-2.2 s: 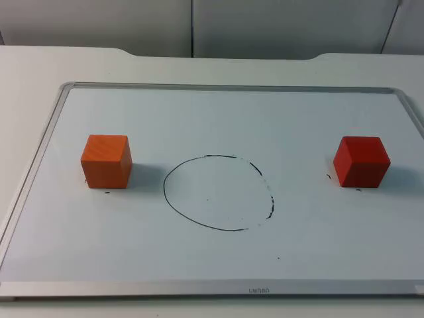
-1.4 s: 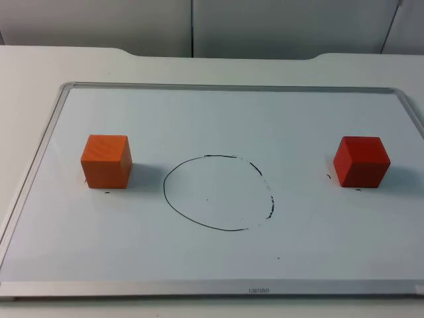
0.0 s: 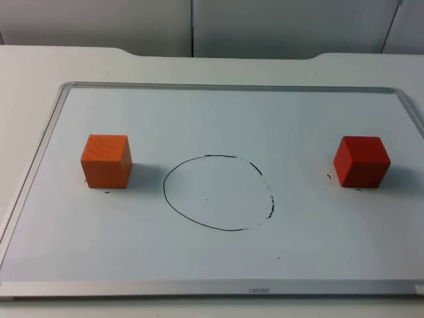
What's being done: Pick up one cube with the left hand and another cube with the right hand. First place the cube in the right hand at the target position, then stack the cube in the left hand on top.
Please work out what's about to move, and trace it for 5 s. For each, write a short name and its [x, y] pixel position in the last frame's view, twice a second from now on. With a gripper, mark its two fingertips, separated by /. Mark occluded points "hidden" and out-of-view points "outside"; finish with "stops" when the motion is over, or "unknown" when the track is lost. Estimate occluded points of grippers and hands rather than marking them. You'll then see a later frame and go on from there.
red cube: [362, 162] [362, 162] [362, 162] [362, 162] [362, 162] [362, 162] [370, 141] [404, 43] hidden hidden hidden
right gripper: outside [403, 15]/[423, 8] [347, 94]/[423, 86] [346, 137]/[421, 136] [330, 160]/[406, 161] [329, 168]/[393, 169] [346, 148]/[393, 143] [384, 47]/[415, 42] outside outside outside

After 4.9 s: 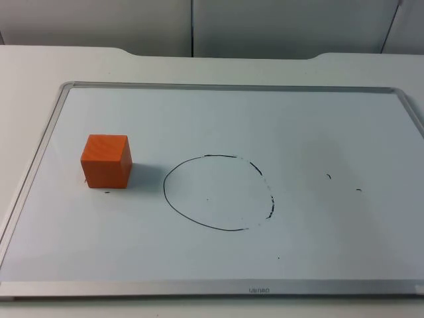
orange cube: [107, 162] [107, 162] [107, 162] [107, 162] [107, 162] [107, 162] [107, 162] [107, 162] [106, 162] [104, 150] [88, 83]
left gripper: outside outside outside [58, 89]/[137, 72] [60, 109]/[139, 96] [65, 142]/[143, 137] [70, 161]/[143, 161] [77, 159]/[136, 161] [82, 158]/[130, 161] [77, 145]/[128, 151] [53, 71]/[117, 87]

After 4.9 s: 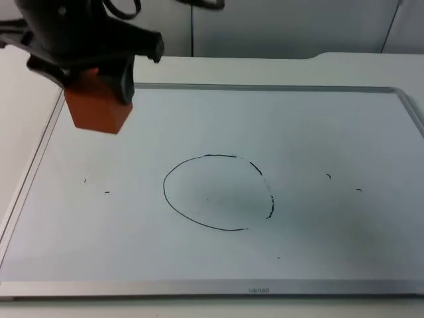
red cube: hidden hidden [253, 77] [229, 144] [225, 174] [225, 179] stops
orange cube: [99, 99] [44, 21] [63, 88] [65, 103] [67, 101] [68, 101] [71, 101] [77, 98] [119, 97] [179, 110] [207, 126]
left gripper: [66, 89]/[127, 103] [3, 1]/[78, 19] [35, 68]/[101, 96] [39, 83]/[103, 114] [41, 81]/[106, 112] [43, 81]/[108, 112] [45, 81]/[110, 112] [52, 78]/[115, 108] [96, 78]/[153, 106] [158, 92]/[206, 118] [188, 110]/[231, 134]
right gripper: outside outside [233, 94]/[273, 64] [212, 162]/[247, 132] [208, 191]/[242, 162] [208, 198]/[246, 164] [202, 203]/[256, 157] outside outside outside outside

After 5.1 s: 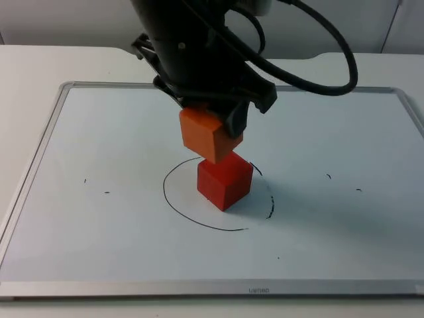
orange cube: [211, 129] [219, 141] [225, 152] [226, 154] [228, 153] stops
left gripper: [192, 113]/[235, 138] [201, 126]/[242, 150] [206, 137]/[247, 161] [207, 139]/[247, 164] [207, 138]/[250, 164] [207, 107]/[262, 138] [233, 2]/[288, 19] outside outside outside outside

